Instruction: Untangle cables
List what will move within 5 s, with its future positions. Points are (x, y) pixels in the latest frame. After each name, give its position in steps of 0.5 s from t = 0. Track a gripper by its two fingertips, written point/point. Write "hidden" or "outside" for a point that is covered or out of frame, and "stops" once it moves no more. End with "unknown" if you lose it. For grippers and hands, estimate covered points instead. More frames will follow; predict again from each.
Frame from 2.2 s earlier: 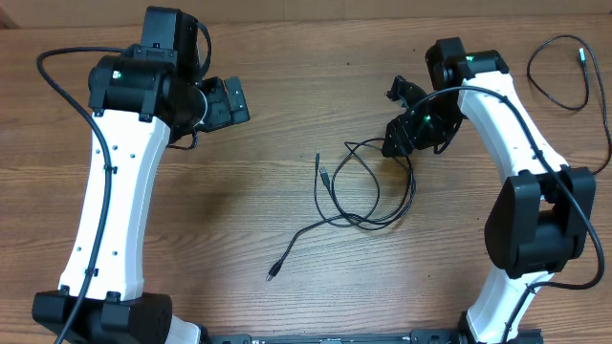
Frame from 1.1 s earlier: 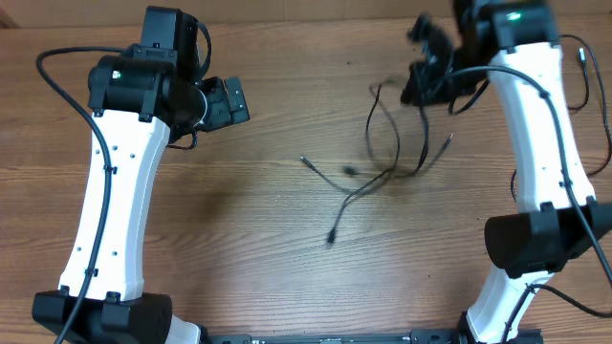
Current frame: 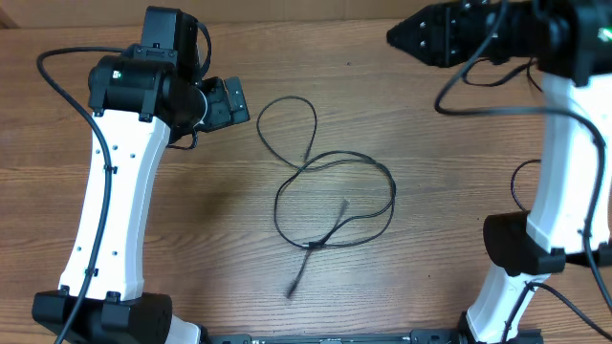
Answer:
black USB cable: (337, 208) (337, 208) (337, 208) (337, 208) (337, 208) (337, 207) (336, 204) (336, 200) (332, 197) (298, 182) (291, 157)
thin black cable: (325, 167) (325, 167) (325, 167) (325, 167) (325, 166) (324, 164) (324, 161) (322, 158) (317, 155) (293, 138) (293, 110)
robot's right gripper: (390, 42)/(401, 40) (380, 96)/(400, 97) (380, 157)/(399, 160) (379, 186)/(396, 190) (364, 211)/(380, 216) (368, 204)/(386, 211) (374, 182)/(386, 187) (376, 173)/(382, 175) (374, 172)/(374, 172) (321, 120)/(321, 120) (320, 98)/(320, 98)

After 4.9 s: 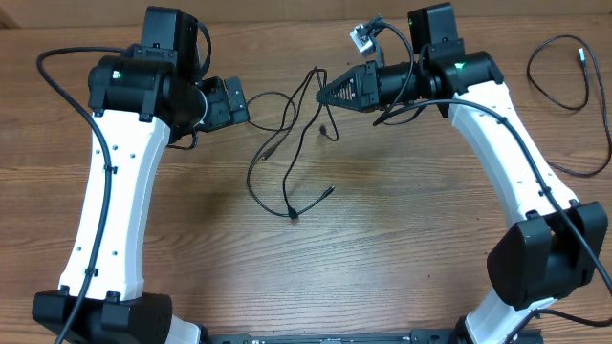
black USB cable: (290, 159) (295, 153) (299, 142) (303, 132) (306, 125) (306, 125) (303, 123) (300, 121) (273, 96) (237, 153) (187, 192)
thin black cable: (295, 111) (288, 109) (294, 106) (300, 102) (304, 101) (303, 103) (295, 107) (287, 111) (210, 162) (166, 203) (132, 227)
robot's left gripper: (190, 128)/(241, 111) (190, 128)/(241, 111) (190, 128)/(241, 111) (191, 106)/(242, 88) (197, 108)/(248, 93) (265, 105)/(310, 107) (280, 104)/(310, 109) (279, 103)/(279, 103) (169, 101)/(170, 101) (51, 128)/(51, 128) (55, 128)/(55, 128)
robot's right gripper: (321, 98)/(321, 98) (316, 87)/(316, 87) (316, 56)/(316, 56) (317, 55)/(317, 55) (317, 55)/(317, 55) (317, 54)/(317, 54) (317, 54)/(317, 54) (317, 55)/(317, 55) (314, 50)/(314, 50) (366, 71)/(366, 71) (396, 81)/(402, 85)

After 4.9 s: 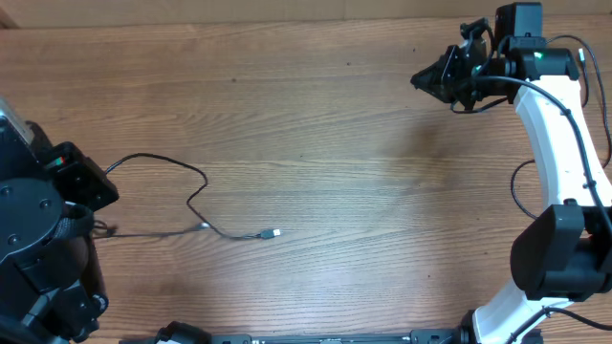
black USB cable: (182, 193) (207, 189) (228, 188) (230, 203) (283, 186) (336, 170) (383, 153) (407, 137) (471, 116) (540, 98) (562, 145)
thin black cable: (124, 229) (164, 216) (186, 208) (196, 203) (209, 194) (221, 186) (239, 176) (277, 164) (289, 165) (293, 168) (293, 168)
robot's left gripper: (41, 131)/(42, 131) (121, 97)/(121, 97) (177, 98)/(177, 98) (192, 100)/(192, 100) (123, 116)/(123, 116) (73, 128)/(73, 127) (93, 119)/(94, 119) (167, 104)/(168, 104) (223, 128)/(230, 124) (229, 145)/(269, 125) (240, 142)/(283, 124)
robot's right gripper: (411, 81)/(412, 82) (316, 121)/(335, 103) (269, 138)/(281, 106) (248, 161)/(248, 155) (310, 123)/(310, 123) (416, 111)/(416, 111) (422, 90)/(422, 90) (451, 87)/(451, 87) (530, 54)/(530, 54) (600, 39)/(600, 39) outside

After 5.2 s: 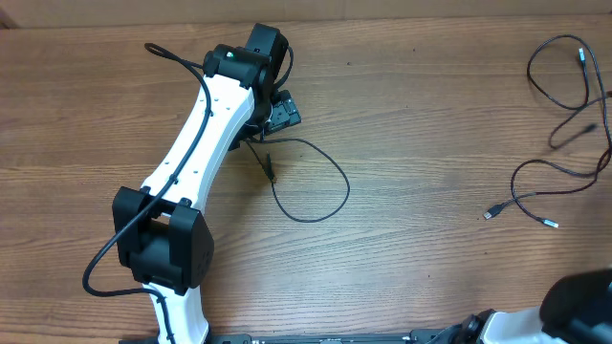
black USB cable: (569, 161) (565, 149) stops
robot's left gripper: (240, 142)/(284, 124) (240, 142)/(284, 124) (240, 142)/(284, 124) (240, 142)/(284, 124) (230, 140)/(274, 120) (165, 147)/(199, 114) stops
robot's right gripper: outside outside (534, 78)/(560, 104) (410, 97)/(444, 100) (361, 125)/(394, 120) (332, 146)/(363, 132) (261, 155)/(293, 124) (251, 159)/(281, 139) (256, 166)/(268, 158) (276, 165)/(278, 163) (279, 169)/(279, 169)

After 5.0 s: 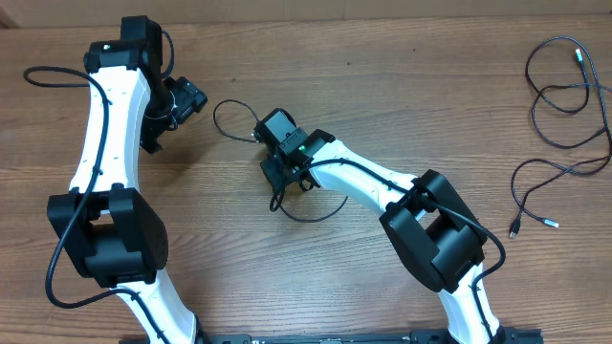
thin black cable: (290, 163) (290, 163) (290, 163) (289, 162) (288, 161) (320, 114) hidden (606, 134) hidden hidden (585, 196)
robot's right gripper: (279, 170)/(279, 169) (262, 180)/(282, 168) (256, 175)/(280, 161) (265, 163)/(279, 155) (274, 159)/(275, 158) (311, 106)/(312, 106) (459, 30)/(460, 30) outside outside outside (580, 68)/outside

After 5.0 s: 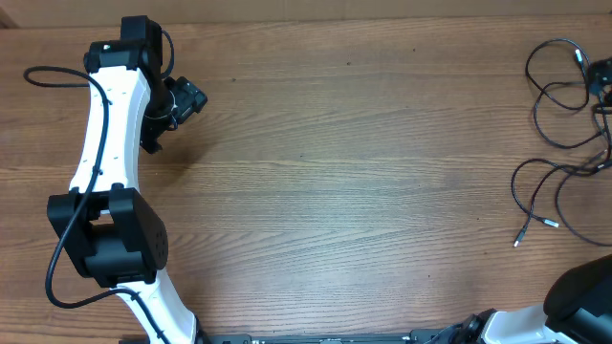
robot's left gripper: (163, 146)/(197, 113) (163, 147)/(197, 113) (163, 146)/(197, 113) (163, 146)/(197, 113) (163, 146)/(197, 113) (164, 148)/(198, 115) (175, 115)/(214, 86) (178, 58)/(227, 29) (153, 88)/(221, 94) (173, 152)/(231, 166) (178, 190)/(229, 194)
robot's right gripper: (587, 67)/outside (452, 82)/(485, 99) (380, 100)/(417, 104) stops

